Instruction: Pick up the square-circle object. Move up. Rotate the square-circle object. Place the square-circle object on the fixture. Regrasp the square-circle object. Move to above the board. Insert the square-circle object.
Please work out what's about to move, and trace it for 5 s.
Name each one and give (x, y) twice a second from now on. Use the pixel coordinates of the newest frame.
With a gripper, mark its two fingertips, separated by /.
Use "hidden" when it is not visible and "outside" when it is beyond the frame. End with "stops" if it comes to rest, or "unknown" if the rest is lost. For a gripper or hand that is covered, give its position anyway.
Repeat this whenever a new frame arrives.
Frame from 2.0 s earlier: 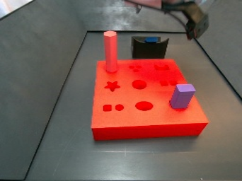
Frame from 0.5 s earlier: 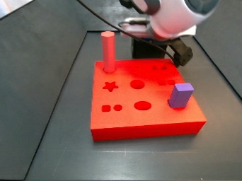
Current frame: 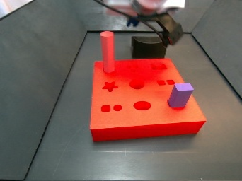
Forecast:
blue square-circle peg: (134, 17) (126, 6) hidden hidden (111, 0) (106, 0) stops
gripper: (140, 21)/(130, 21) outside/(114, 0) outside outside outside outside outside outside outside outside outside

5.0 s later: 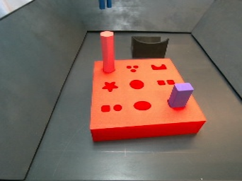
blue square-circle peg: (105, 0) (105, 0) (105, 1) (105, 9) (105, 23) (106, 38) (106, 41) stops
gripper: outside outside outside (99, 5)/(111, 6) (101, 23)/(112, 23) (102, 36)/(112, 36) (98, 39)/(117, 40) (96, 39)/(119, 40) (96, 39)/(119, 40) (96, 39)/(119, 39) (95, 24)/(119, 24)

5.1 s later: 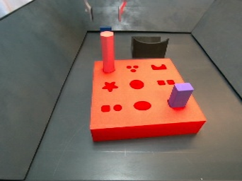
gripper: (94, 20)/(119, 20) (94, 20)/(118, 17) (95, 21)/(116, 16) (98, 22)/(113, 15) (102, 23)/(110, 14) (106, 23)/(106, 14) (111, 23)/(102, 15) (114, 22)/(98, 15) (117, 21)/(96, 17) (118, 19)/(94, 18) (117, 23)/(93, 22)

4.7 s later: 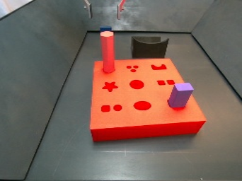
blue square-circle peg: (106, 41) (106, 41) (103, 36) (100, 31) (94, 17) (88, 5) (85, 0) hidden hidden hidden (119, 0)
gripper: (118, 19)/(94, 18) (117, 29)/(94, 28) (117, 40)/(95, 40) (107, 34)/(97, 34) (101, 19)/(90, 19) outside outside outside outside outside outside

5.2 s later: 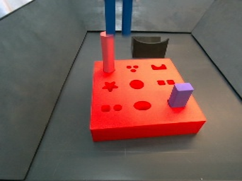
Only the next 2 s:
blue square-circle peg: (119, 0) (117, 45) (113, 74) (113, 83) (111, 89)
gripper: outside (131, 51)/(107, 52) (125, 78)/(104, 79) (124, 88)/(104, 89) (123, 91)/(103, 92)

